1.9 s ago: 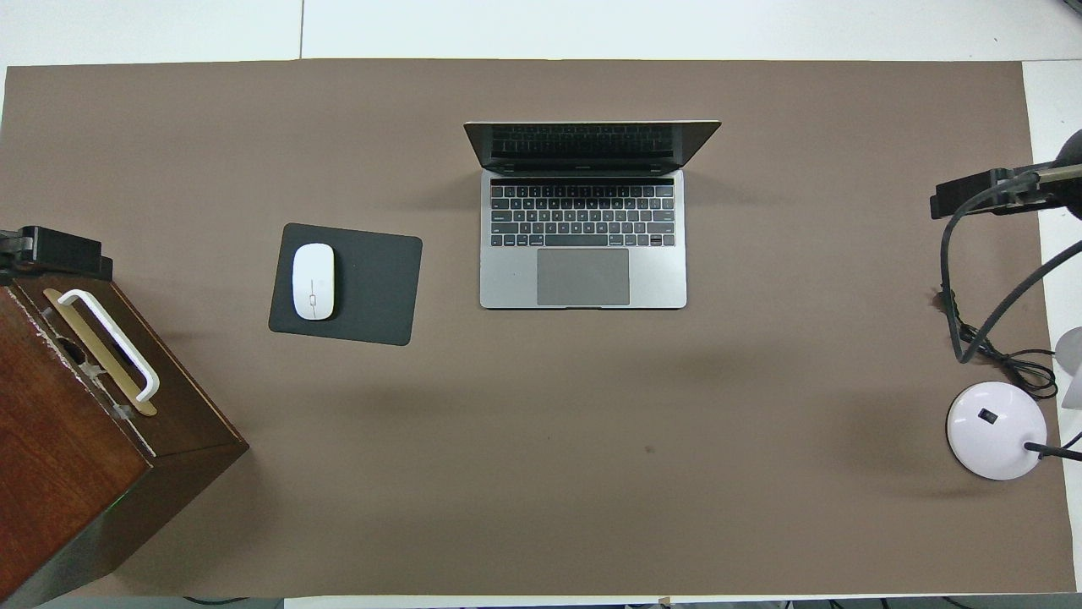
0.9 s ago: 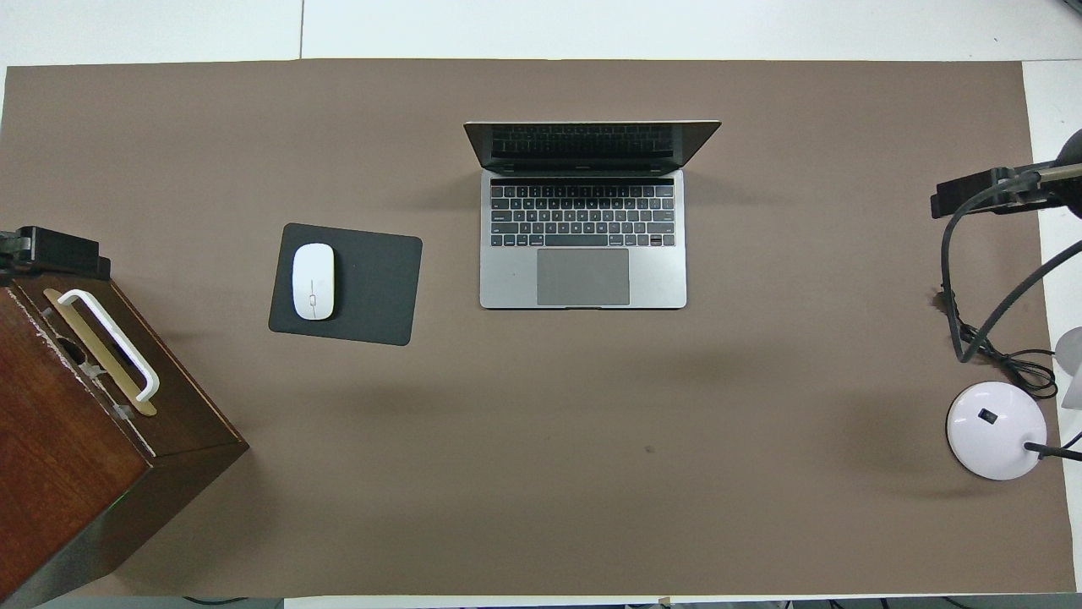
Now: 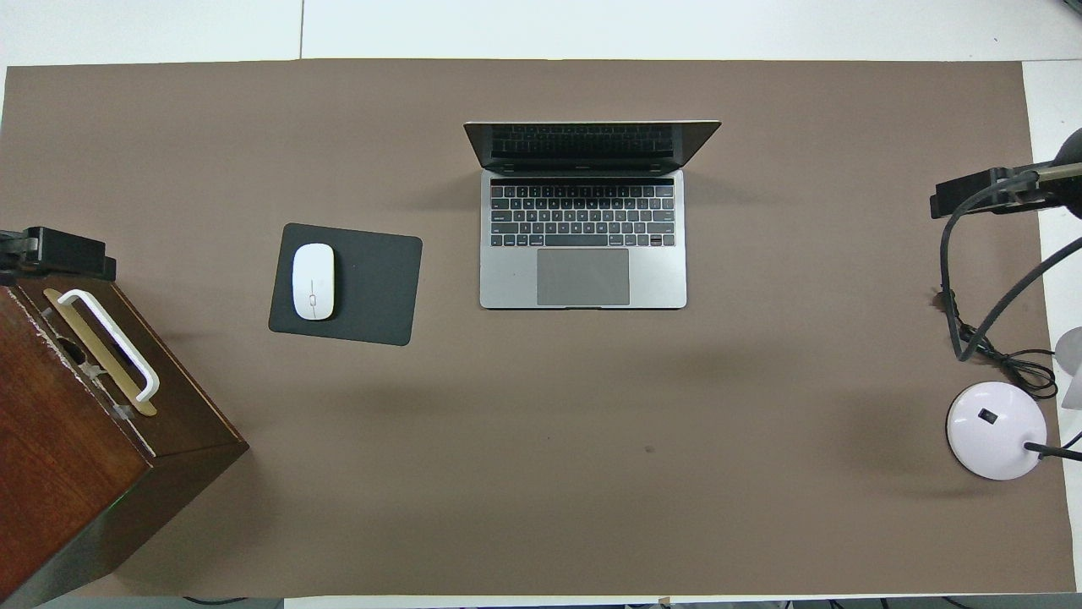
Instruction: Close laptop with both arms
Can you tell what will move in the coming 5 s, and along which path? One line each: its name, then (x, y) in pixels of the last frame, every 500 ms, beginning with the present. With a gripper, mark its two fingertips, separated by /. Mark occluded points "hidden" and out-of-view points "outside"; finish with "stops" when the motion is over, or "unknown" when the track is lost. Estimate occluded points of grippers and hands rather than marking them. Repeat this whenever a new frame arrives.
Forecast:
robot's left gripper: (103, 268)/(9, 273) (99, 277)/(50, 280) (94, 250)/(93, 250) (158, 229)/(158, 229) (296, 241)/(296, 241) (395, 260)/(394, 259) (449, 264)/(448, 264) (493, 284)/(492, 284) stops
robot's right gripper: (1034, 199)/(938, 206) (1035, 197)/(939, 204) (1029, 191)/(949, 198) (955, 133)/(953, 133) (856, 66)/(855, 66) (774, 52)/(773, 52) (712, 60)/(711, 60) (658, 72)/(657, 72) (625, 77)/(624, 77) stops

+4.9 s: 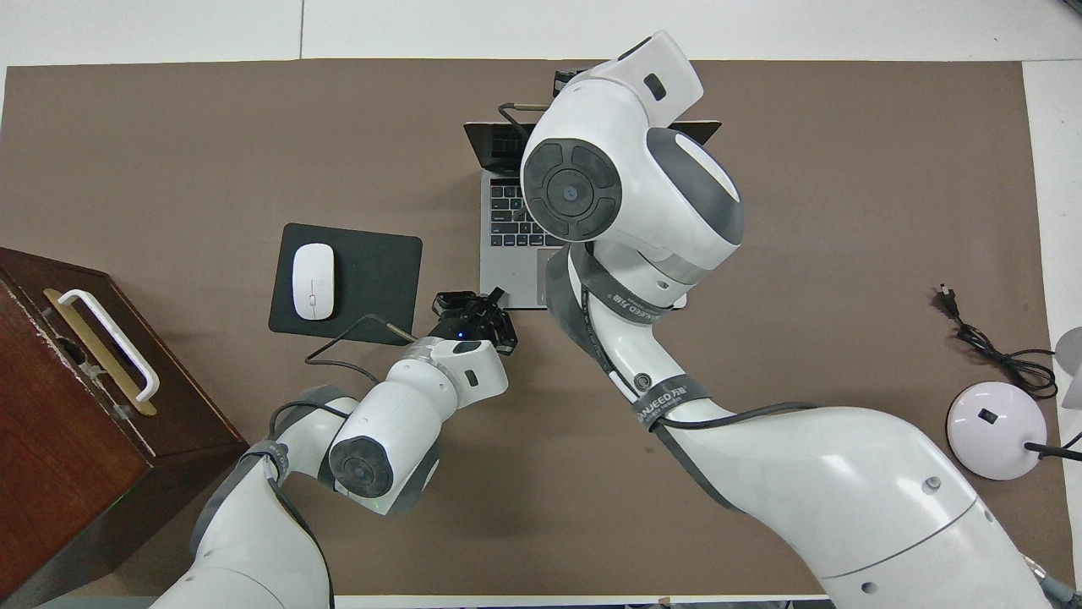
silver laptop: (587, 215) (587, 217) (587, 226) (586, 232) stops
robot's right gripper: (622, 72)/(621, 72) (615, 86)/(615, 86) (609, 129)/(608, 129) (601, 172)/(601, 172) (607, 191)/(606, 191) (603, 210)/(602, 210) (597, 216)/(596, 216) (589, 226)/(589, 226) (587, 229)/(586, 229) (585, 232)/(585, 232) (599, 226)/(599, 226)

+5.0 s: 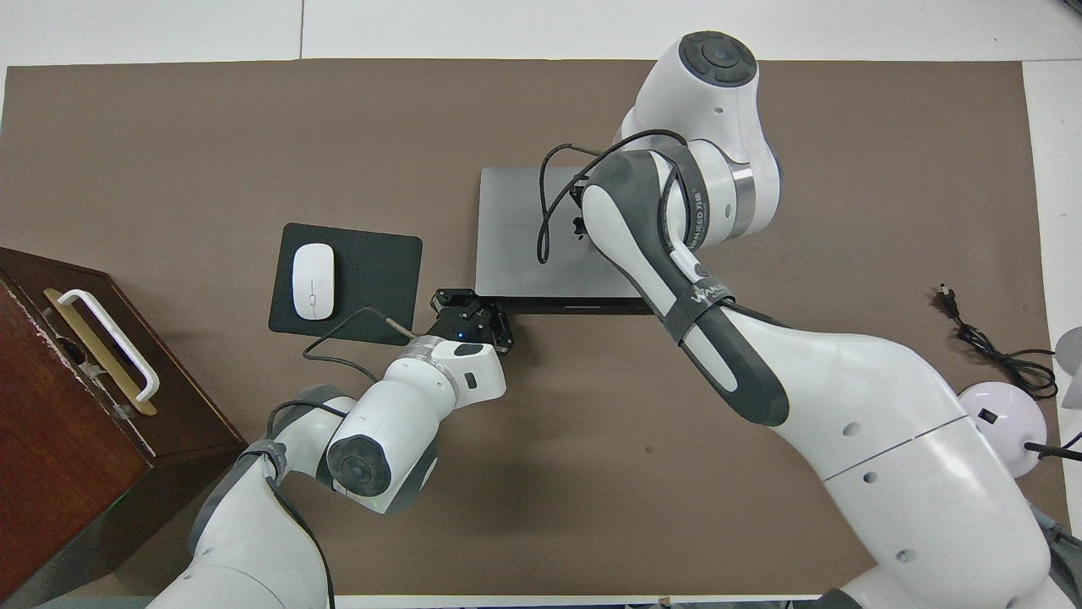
robot's left gripper: (496, 289)/(495, 288) (481, 281)/(481, 281) (447, 282)/(447, 281) (385, 288)/(384, 287) (295, 280)/(262, 271) (198, 273)/(121, 268) (110, 283)/(29, 287) (67, 293)/outside (125, 299)/(37, 301) stops
robot's right gripper: (598, 227)/(598, 227) (650, 193)/(650, 193) (826, 136)/(794, 138) (1035, 66)/(916, 92) outside/(970, 74) outside/(979, 178) outside/(977, 208) outside/(978, 209) (1068, 204)/(964, 207) (1043, 199)/(944, 201) (1043, 193)/(944, 195)

